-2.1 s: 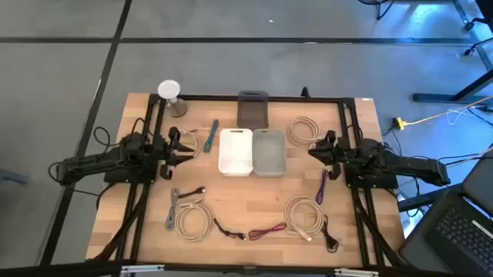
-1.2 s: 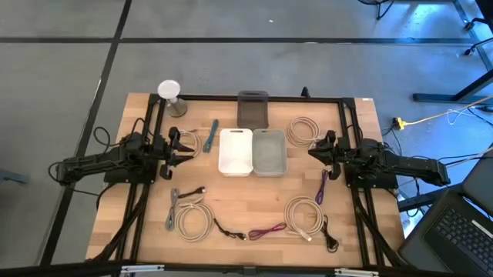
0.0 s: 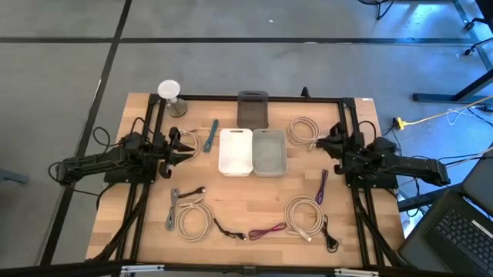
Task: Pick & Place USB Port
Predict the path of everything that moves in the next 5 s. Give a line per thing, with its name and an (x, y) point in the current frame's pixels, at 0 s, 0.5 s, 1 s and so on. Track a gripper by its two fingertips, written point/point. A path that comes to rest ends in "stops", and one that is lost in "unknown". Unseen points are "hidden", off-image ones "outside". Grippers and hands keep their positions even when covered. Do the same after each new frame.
coiled beige cable: (303, 132) (303, 132) (303, 132) (303, 132) (303, 132) (303, 132) (303, 132) (303, 132) hidden (258, 109) (249, 102)
robot's left gripper: (194, 149)/(193, 154) (190, 134)/(190, 139) (194, 132)/(194, 137) (197, 131)/(198, 135) (195, 124)/(196, 127) (186, 112)/(188, 114) stops
robot's right gripper: (319, 141)/(319, 140) (323, 141)/(323, 139) (303, 138)/(303, 136) (308, 132)/(308, 130) (306, 137)/(307, 134) (304, 143)/(307, 136) (300, 146)/(301, 138) (302, 141)/(302, 140) (305, 129)/(305, 128) (269, 123)/(269, 122) (252, 111)/(252, 110)

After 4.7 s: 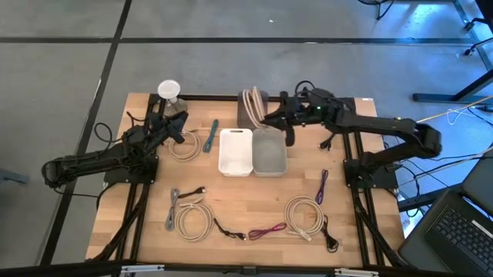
coiled beige cable: (254, 108) (246, 98) (245, 100) (241, 107) (243, 109) (245, 111) (247, 112) stops
robot's left gripper: (186, 112)/(188, 114) (186, 112)/(188, 114) (186, 112)/(188, 114) (189, 115)/(191, 117) (190, 116)/(191, 118) (190, 116)/(192, 118) (190, 116)/(192, 118) (190, 116)/(192, 118) (196, 126)/(197, 129) (204, 129)/(207, 132) (208, 130)/(214, 134)
robot's right gripper: (259, 120)/(259, 119) (249, 107)/(249, 106) (246, 105)/(247, 105) (242, 112)/(242, 111) (241, 115)/(242, 113) (244, 113)/(243, 108) (244, 115)/(246, 110) (245, 109)/(246, 104) (271, 132)/(270, 127) (293, 134)/(293, 129) (296, 138)/(297, 133)

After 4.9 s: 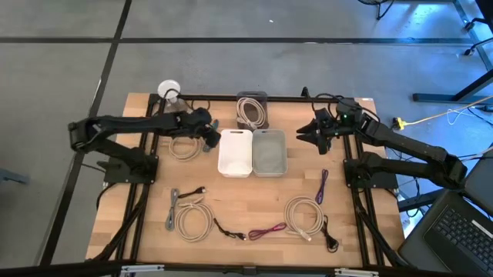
teal cable bundle: (210, 135) (212, 135) (213, 135) (212, 134) (210, 118) (222, 116) (238, 131) (236, 148) hidden hidden hidden
robot's left gripper: (208, 129)/(214, 133) (207, 132)/(213, 135) (212, 136)/(217, 139) (213, 136)/(213, 136) (209, 123)/(209, 123) (225, 102)/(225, 102) (231, 126)/(231, 126) (234, 143)/(234, 143) (229, 147)/(229, 147) (225, 151)/(225, 151) (228, 153)/(226, 154)

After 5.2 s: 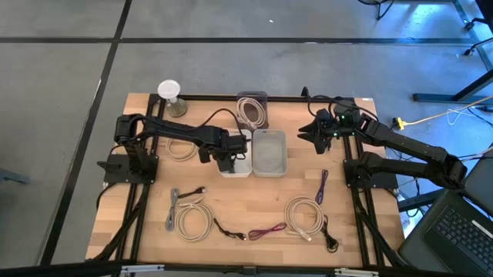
robot's left gripper: (230, 152)/(225, 153) (225, 135)/(224, 140) (190, 129)/(192, 131) (185, 134)/(188, 135) stops
robot's right gripper: (297, 136)/(298, 131) (300, 137)/(302, 132) (329, 142)/(335, 141) (331, 139)/(338, 139) (330, 141)/(337, 141) (326, 141)/(333, 142) (324, 142)/(331, 141) (328, 139)/(328, 139) (323, 135)/(323, 134) (292, 139)/(292, 139) (269, 151)/(269, 151)

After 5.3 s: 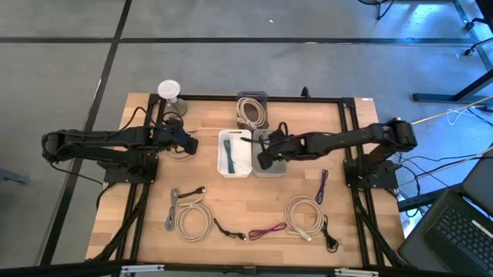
coiled beige cable: (182, 145) (182, 145) (182, 145) (182, 145) (182, 145) (182, 145) (182, 146) (183, 141) (191, 127) (211, 111) (221, 104)
robot's left gripper: (188, 134)/(190, 136) (188, 135)/(190, 136) (188, 135)/(190, 136) (189, 137)/(191, 139) (190, 147)/(192, 150) (181, 149)/(186, 154) (185, 153)/(189, 158) (191, 156)/(191, 156) (202, 139)/(202, 139) (219, 124)/(219, 124) (228, 119)/(228, 119)
robot's right gripper: (266, 150)/(266, 150) (265, 154)/(265, 154) (264, 155)/(266, 153) (277, 143)/(281, 141) (305, 130)/(309, 127) (306, 128)/(311, 125) (307, 127)/(311, 125) (307, 127)/(312, 124) (308, 126)/(313, 123) (299, 124)/(304, 121) (283, 115)/(287, 111)

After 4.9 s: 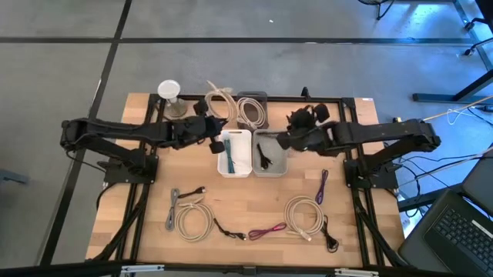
coiled beige cable: (220, 105) (223, 103) (226, 105) (226, 105) (225, 106) (222, 107) (246, 93) (262, 94) (259, 100) (251, 106) (247, 110)
robot's left gripper: (228, 120)/(228, 120) (232, 119)/(232, 119) (235, 121)/(235, 121) (235, 121)/(235, 121) (235, 121)/(235, 121) (234, 122)/(234, 122) stops
robot's right gripper: (287, 116)/(291, 113) (264, 117)/(267, 112) (250, 114)/(253, 109) (241, 117)/(245, 108) (232, 117)/(235, 111) (232, 114)/(232, 114) (254, 99)/(254, 99) (272, 100)/(272, 100) (265, 101)/(265, 101) (259, 109)/(259, 109) (247, 117)/(248, 116)

